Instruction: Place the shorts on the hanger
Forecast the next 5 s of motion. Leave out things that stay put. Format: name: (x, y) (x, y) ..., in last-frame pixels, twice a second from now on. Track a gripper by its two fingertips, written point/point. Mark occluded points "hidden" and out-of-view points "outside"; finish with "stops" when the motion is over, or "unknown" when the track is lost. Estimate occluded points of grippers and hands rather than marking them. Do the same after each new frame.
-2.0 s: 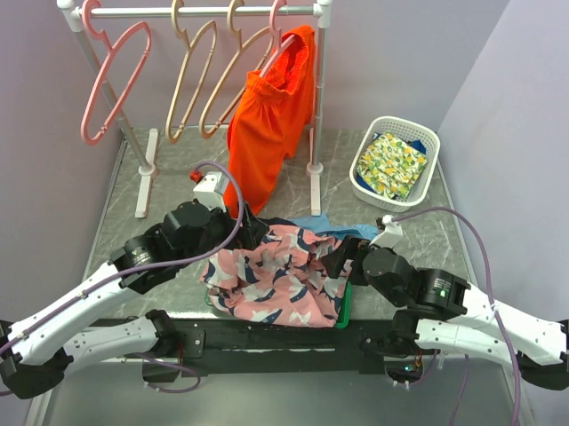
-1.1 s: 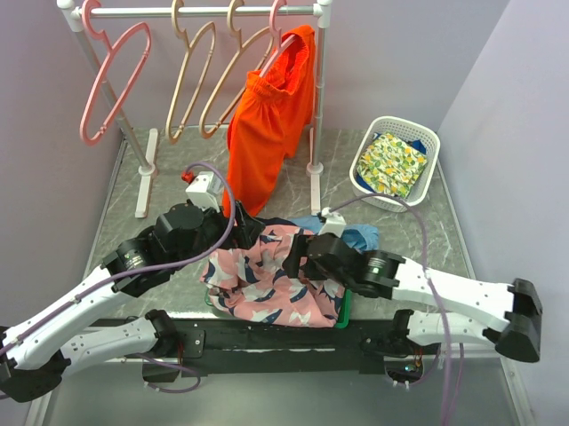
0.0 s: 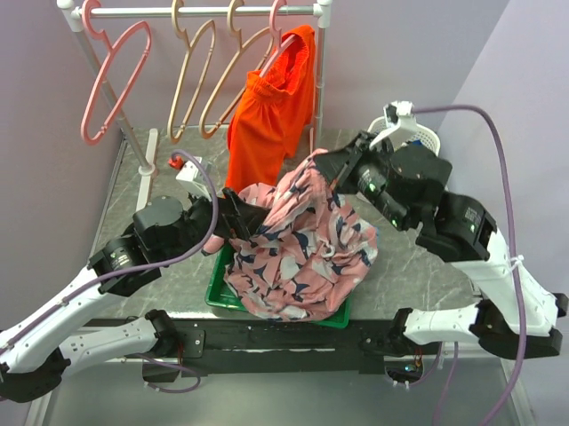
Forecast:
pink patterned shorts: (298, 245) (348, 171) (483, 217) (456, 226) (424, 227) (408, 231) (399, 235) (393, 238) (389, 241) (380, 247) (347, 270)
green plastic tray: (280, 280) (280, 280) (280, 280) (279, 279) (277, 278) (253, 274) (220, 271) (177, 270) (149, 269) stops
navy garment: hidden (278, 268) (278, 268) (278, 268) (275, 267) (249, 261) (215, 259) (176, 259) (153, 258) stops
light blue garment: (334, 244) (334, 244) (334, 244) (333, 244) (327, 243) (297, 237) (262, 232) (227, 235) (203, 233) stops
robot's left gripper: (243, 205)/(269, 211) (263, 212)/(288, 223) (346, 245)/(370, 261) (366, 275)/(394, 280) (355, 268)/(384, 266) (326, 256)/(353, 249) (291, 253)/(316, 243) (252, 252)/(274, 237) (229, 250)/(250, 234) (227, 244)/(251, 231) (222, 221)/(246, 212)
robot's right gripper: (317, 155)/(317, 155) (429, 92)/(429, 92) (516, 104)/(516, 104) (491, 130)/(491, 130) (456, 150)/(456, 150) (445, 160)/(445, 160) (430, 166)/(430, 166) (414, 168)/(414, 168) (397, 170)/(397, 170) (363, 175)/(363, 175) (256, 256)/(280, 250)

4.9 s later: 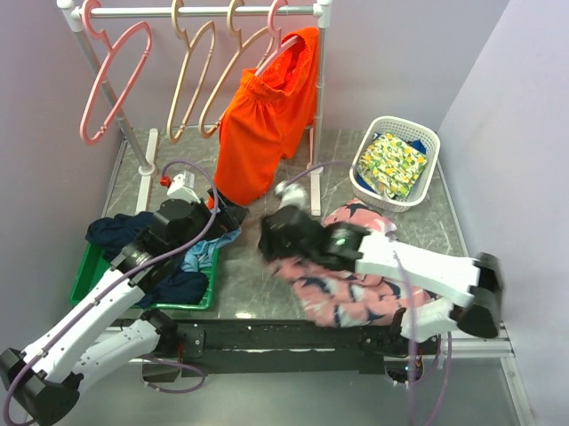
pink patterned shorts: (349, 270) (340, 268) (341, 266) (345, 264) (354, 261) (356, 260) (294, 189) (317, 207) (318, 278) stops
robot's left gripper: (223, 220)/(247, 210) (233, 258)/(248, 255) (234, 274)/(251, 271) (241, 279)/(258, 277) (241, 279)/(258, 277) (262, 256)/(262, 256) (227, 128)/(227, 128) (250, 154)/(250, 154) (259, 262)/(264, 263) (217, 146)/(242, 152) (210, 79)/(235, 80)
robot's right gripper: (260, 245)/(279, 241) (278, 289)/(298, 280) (293, 327)/(307, 317) (313, 281)/(313, 281) (328, 247)/(328, 247) (335, 233)/(335, 233) (368, 153)/(368, 153) (378, 157)/(378, 157) (347, 246)/(347, 246) (335, 225)/(353, 229) (333, 227)/(351, 230)

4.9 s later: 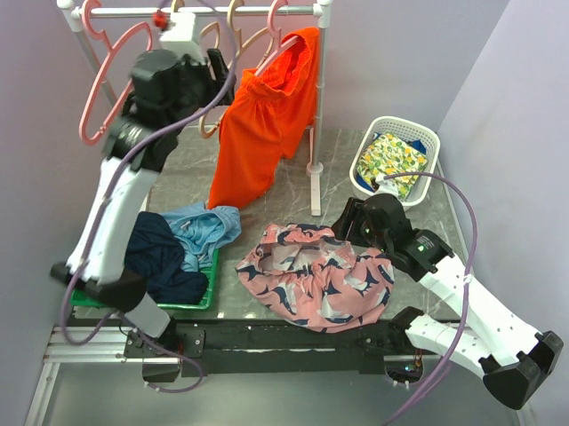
beige hanger: (236, 73) (236, 73) (239, 73) (237, 68) (227, 68) (222, 77) (182, 91) (217, 121) (255, 152) (263, 210) (252, 258)
robot's left gripper: (208, 76)/(234, 77) (211, 91)/(229, 92) (223, 97)/(234, 98) (228, 97)/(229, 97) (219, 96)/(220, 96) (213, 111)/(214, 111) (176, 138)/(177, 138) (157, 146)/(158, 147) (211, 180)/(212, 180) (225, 255)/(226, 255) (213, 284)/(213, 285)
robot's right gripper: (333, 227)/(351, 230) (332, 228)/(350, 231) (332, 228)/(350, 232) (331, 231)/(349, 235) (330, 232)/(348, 235) (329, 232)/(347, 235) (332, 232)/(350, 235) (341, 228)/(359, 233) (342, 233)/(360, 237) (342, 238)/(359, 243) (340, 240)/(354, 244)

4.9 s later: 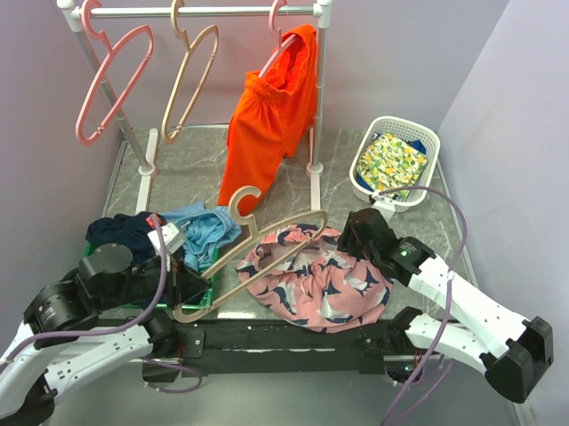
pink patterned shorts: (318, 278) (318, 278) (321, 267) (324, 258) (330, 260) (332, 258) stops
beige hanger: (252, 256) (257, 267) (272, 260) (290, 253) (309, 258) (311, 258) (321, 260) (332, 263) (337, 265) (338, 264) (338, 249)
robot's left gripper: (212, 282)/(212, 282) (222, 287)/(223, 287) (232, 280)/(233, 281) (266, 272)/(266, 273) (287, 276)/(287, 277) (286, 276)/(287, 276) (292, 277)/(293, 278) (297, 279)/(302, 285) (280, 253)/(298, 262) (266, 264)/(286, 270) (275, 256)/(275, 256)
robot's right gripper: (340, 240)/(355, 244) (345, 245)/(349, 246) (341, 232)/(341, 232) (316, 216)/(316, 216) (326, 230)/(340, 232) (349, 216)/(365, 226) (354, 211)/(366, 226) (352, 233)/(353, 233) (358, 238)/(359, 239) (362, 237)/(363, 238) (368, 231)/(368, 232)

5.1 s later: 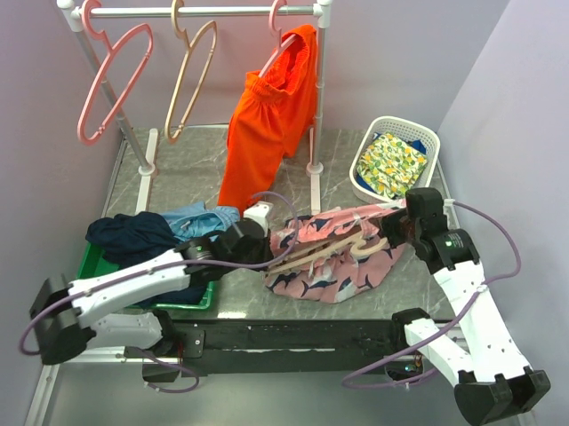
pink patterned shorts: (333, 254) (333, 249) (329, 230) (309, 231) (305, 255) (307, 259) (310, 259) stops
beige hanger: (338, 244) (337, 234) (333, 219) (323, 226) (316, 243) (314, 245) (314, 245) (315, 242) (315, 241) (307, 238) (295, 235)
robot's left gripper: (271, 257)/(271, 257) (267, 253)/(267, 253) (301, 230)/(301, 230) (318, 190)/(318, 190) (289, 223)/(310, 238) (249, 242)/(263, 254) (262, 267)/(272, 277) (273, 258)/(282, 268) (277, 254)/(287, 265) (280, 257)/(281, 258) (271, 265)/(272, 266)
robot's right gripper: (373, 221)/(373, 223) (379, 212)/(380, 213) (373, 188)/(373, 190) (371, 184)/(372, 185) (349, 223)/(349, 224) (343, 221)/(344, 222) (343, 221)/(343, 222) (343, 219)/(344, 220) (343, 219)/(344, 221) (328, 198)/(341, 218) (337, 187)/(354, 196)

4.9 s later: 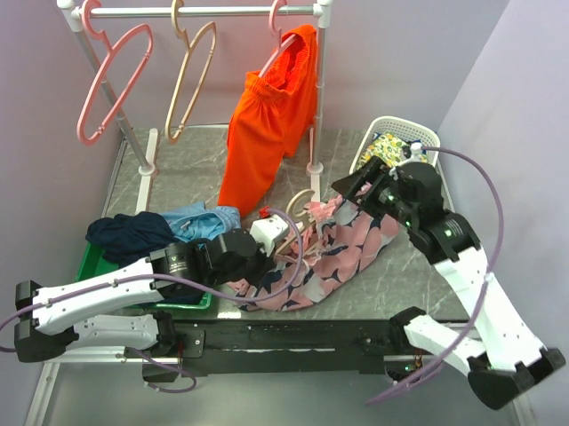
pink patterned shorts: (313, 255) (303, 259) (296, 262) (293, 261) (289, 261) (271, 268) (264, 268) (261, 260) (244, 238) (236, 220) (241, 207)
beige hanger: (296, 235) (290, 232) (286, 229) (273, 230) (257, 231) (224, 242) (216, 242) (216, 233) (188, 205) (182, 179) (208, 155)
orange shorts: (269, 119) (269, 119) (269, 119) (269, 119) (269, 119) (269, 119) (271, 117) (288, 103) (289, 98) stops
pink hanger: (276, 58) (276, 58) (276, 58) (276, 58) (276, 58) (276, 58) (278, 58) (285, 59) (289, 59) stops
robot's left gripper: (273, 263)/(274, 264) (267, 260)/(268, 261) (261, 263)/(262, 264) (251, 261)/(252, 262) (231, 271)/(232, 272) (206, 285)/(207, 285) (201, 285)/(202, 286) (198, 279)/(200, 279) (178, 260)/(180, 260) (175, 234)/(176, 234) (200, 206)/(201, 207)
robot's right gripper: (334, 184)/(351, 198) (324, 217)/(338, 216) (316, 220)/(321, 219) (336, 199)/(337, 198) (296, 172)/(324, 168) (228, 155)/(262, 149) (227, 148)/(260, 149) (282, 154)/(312, 163) (297, 149)/(326, 159) (311, 146)/(340, 157) (318, 147)/(347, 159)

